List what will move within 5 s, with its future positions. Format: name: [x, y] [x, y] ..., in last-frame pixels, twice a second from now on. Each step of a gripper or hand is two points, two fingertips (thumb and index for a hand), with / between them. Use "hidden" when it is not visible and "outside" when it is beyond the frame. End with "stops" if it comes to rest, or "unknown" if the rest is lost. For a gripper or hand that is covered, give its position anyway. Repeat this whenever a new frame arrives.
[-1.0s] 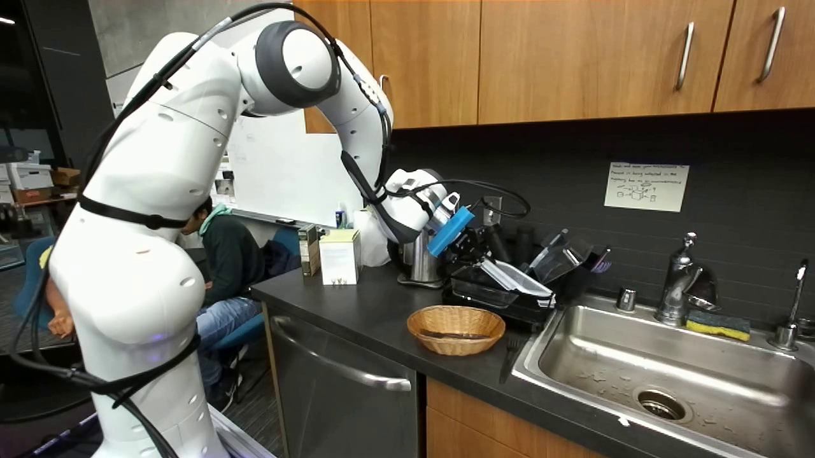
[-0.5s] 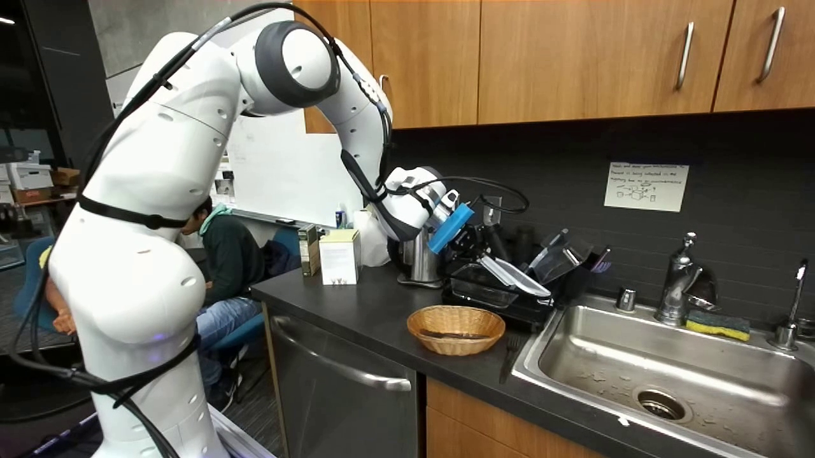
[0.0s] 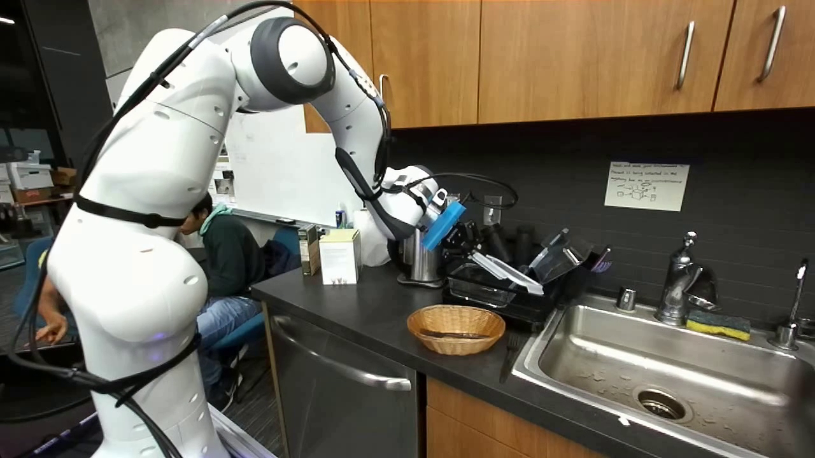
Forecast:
white-rimmed clear plastic lid: [506, 272] [499, 271] [492, 269] [486, 265] [481, 263] [482, 264] [483, 264] [486, 267] [491, 271] stops
seated person's hand: [48, 329]/[37, 338] [48, 327]/[35, 336] [50, 322]/[38, 331] [62, 316]/[55, 326] [79, 335]/[76, 343] [78, 335]/[75, 343] [77, 336]/[73, 343] [76, 336]/[73, 343] [76, 336]/[73, 343] [65, 322]/[62, 330] [45, 310]/[40, 319]
gripper: [484, 255]/[480, 258] [475, 252]/[472, 256] [468, 252]/[465, 256] [461, 250]/[458, 254] [456, 249]/[453, 253] [457, 249]/[454, 253] [460, 250]/[457, 254] [458, 252]/[456, 256] [454, 251]/[446, 264] [451, 245]/[434, 269] [439, 257]/[415, 278]

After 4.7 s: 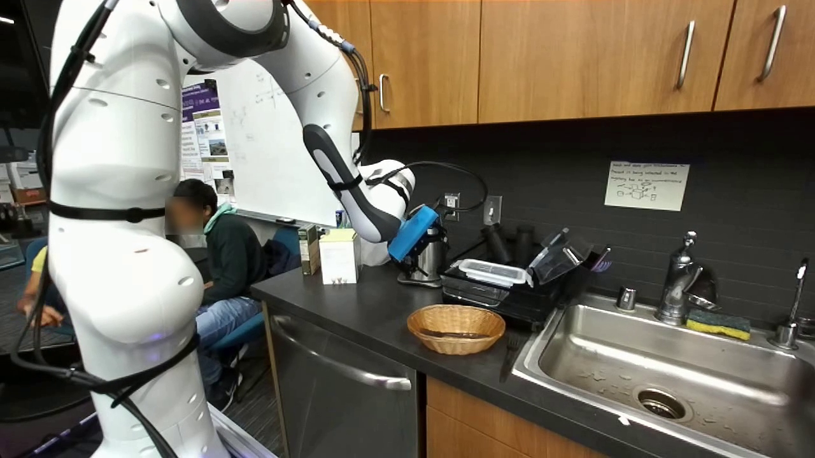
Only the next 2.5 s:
seated person's hand: [59, 314]/[56, 323] [39, 308]/[32, 317] outside outside outside [78, 333]/[75, 342]
gripper: [448, 248]/[427, 273] [436, 258]/[410, 277] [425, 256]/[395, 268] [421, 243]/[389, 252] [416, 241]/[384, 247] [414, 241]/[382, 247]

